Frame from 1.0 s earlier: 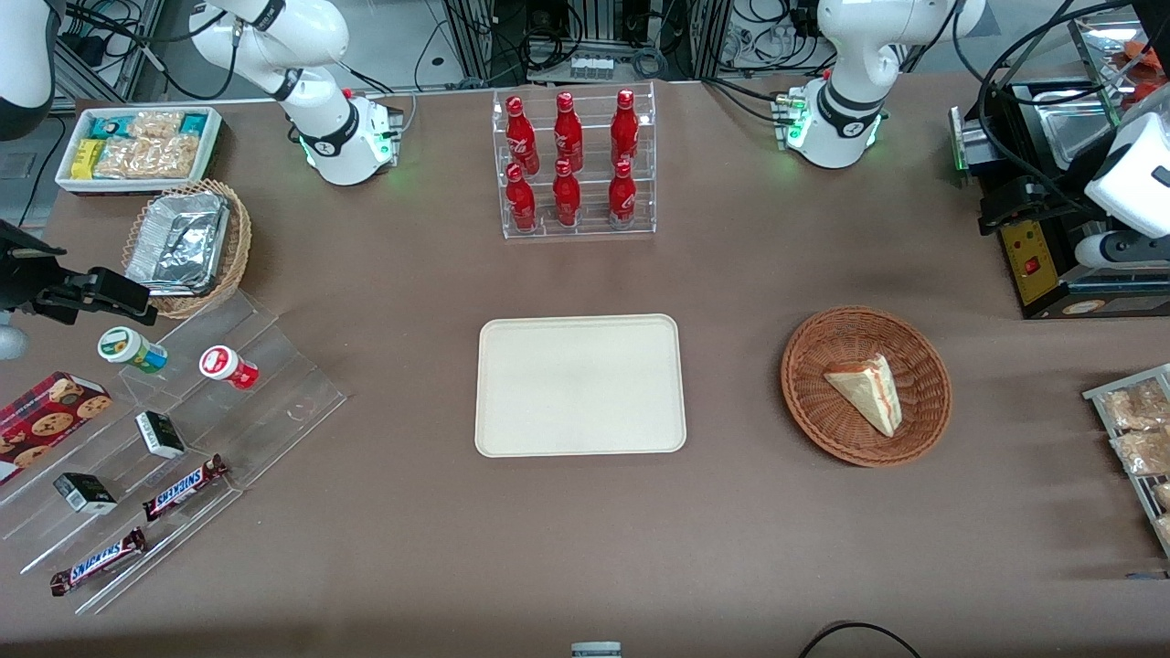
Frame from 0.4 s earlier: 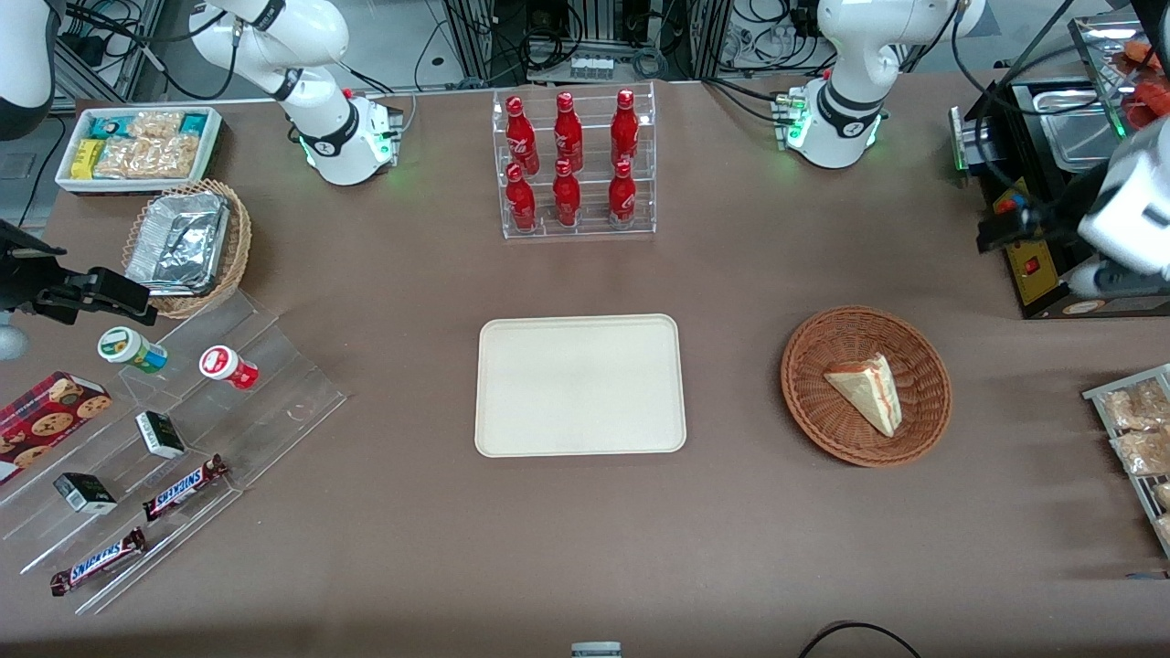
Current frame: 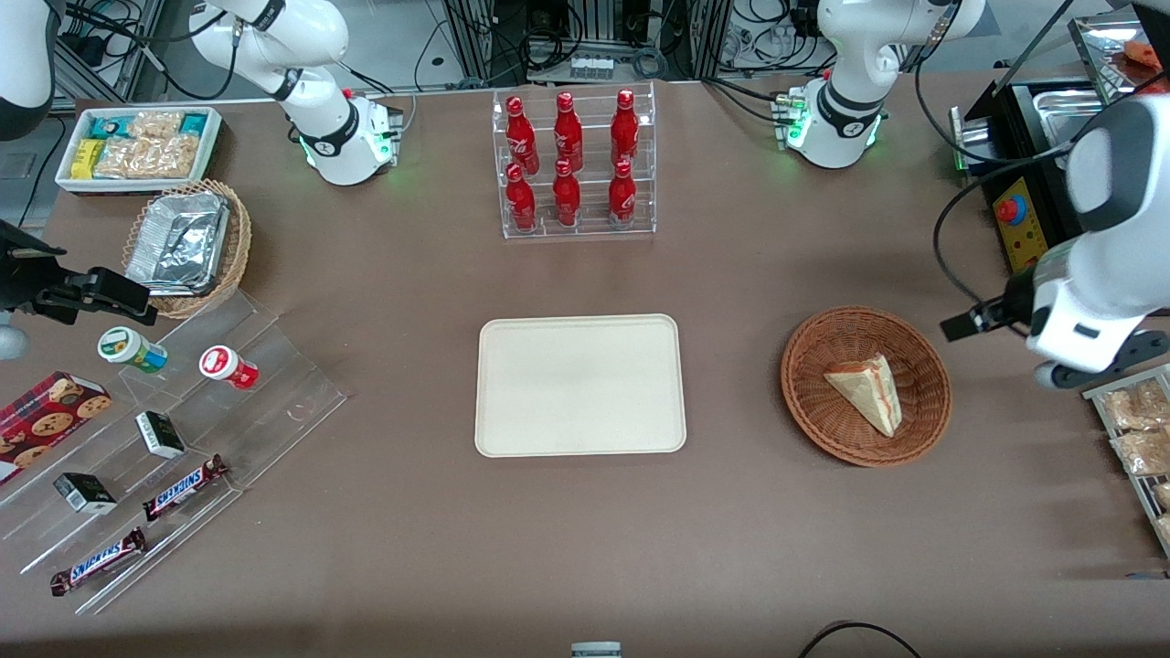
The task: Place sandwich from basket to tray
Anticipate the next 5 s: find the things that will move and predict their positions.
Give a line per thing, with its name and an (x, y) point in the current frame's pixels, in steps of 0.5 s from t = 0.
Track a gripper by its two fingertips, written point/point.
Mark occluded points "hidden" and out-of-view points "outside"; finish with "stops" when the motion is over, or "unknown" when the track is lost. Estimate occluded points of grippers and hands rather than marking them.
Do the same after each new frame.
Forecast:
wedge sandwich: (868, 391) (868, 391) (868, 391) (868, 391) (868, 391) (870, 389) (855, 360) (712, 350) (649, 360) (590, 372) (575, 376)
gripper: (947, 330)/(1008, 306) (909, 375)/(950, 338) (873, 383)/(910, 349) (862, 385)/(896, 353) (855, 389)/(885, 362) (864, 381)/(874, 371) (856, 341)/(864, 335) (704, 316)/(713, 313) (601, 326)/(610, 324) (574, 348)/(582, 347) (569, 357)/(577, 357)

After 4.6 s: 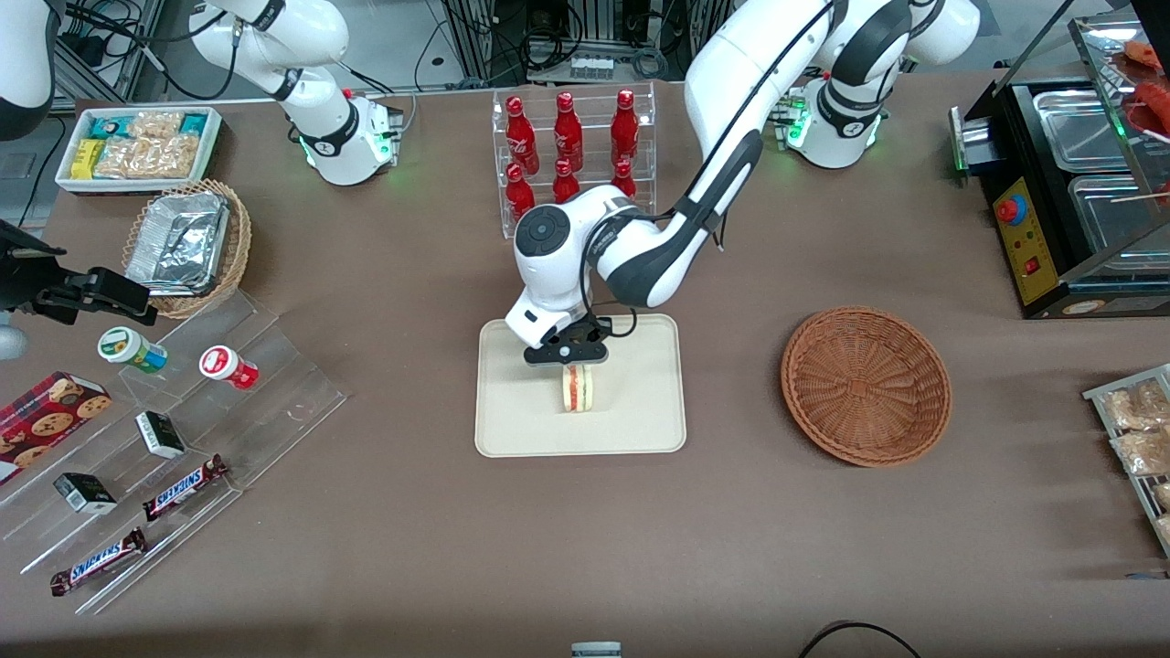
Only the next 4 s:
gripper: (575, 350)/(583, 350) (569, 358)/(577, 357) (556, 359)/(588, 356) (552, 349)/(604, 334) (643, 333)/(699, 303) (796, 292)/(862, 261) (944, 246)/(1022, 229) (1022, 216)/(1104, 210) (1034, 207)/(1115, 204)

